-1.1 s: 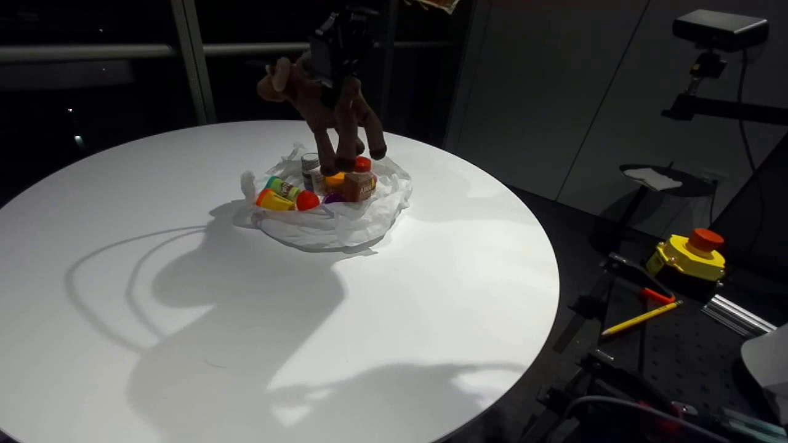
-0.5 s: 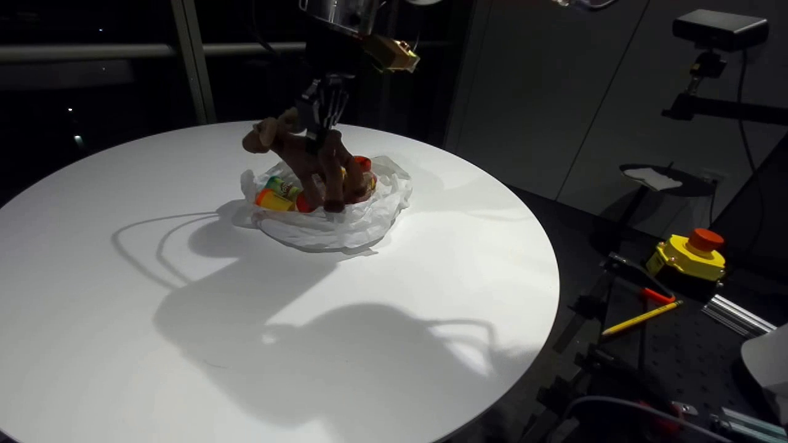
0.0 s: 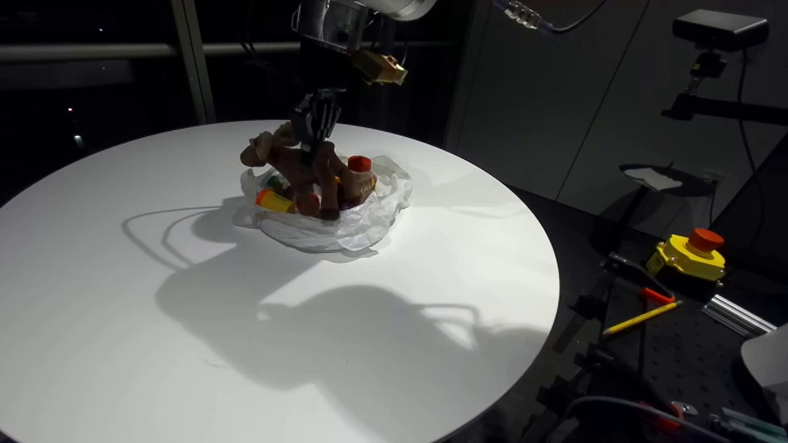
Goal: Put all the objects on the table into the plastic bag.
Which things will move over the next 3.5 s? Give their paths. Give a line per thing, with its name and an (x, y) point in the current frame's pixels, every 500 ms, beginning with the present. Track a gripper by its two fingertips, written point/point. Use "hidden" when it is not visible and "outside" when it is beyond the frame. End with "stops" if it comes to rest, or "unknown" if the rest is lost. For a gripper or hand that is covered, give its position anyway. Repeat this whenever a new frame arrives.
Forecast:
brown plush cow: (302, 169) (284, 165) (287, 165) (301, 169) (323, 177) (345, 184) stops
gripper: (311, 162)/(308, 164) (294, 159)/(290, 160) (289, 151)/(285, 152) (314, 171)/(311, 173) (324, 184)/(322, 186) (357, 183)/(354, 188) (367, 168)/(358, 176) (363, 119)/(344, 118)

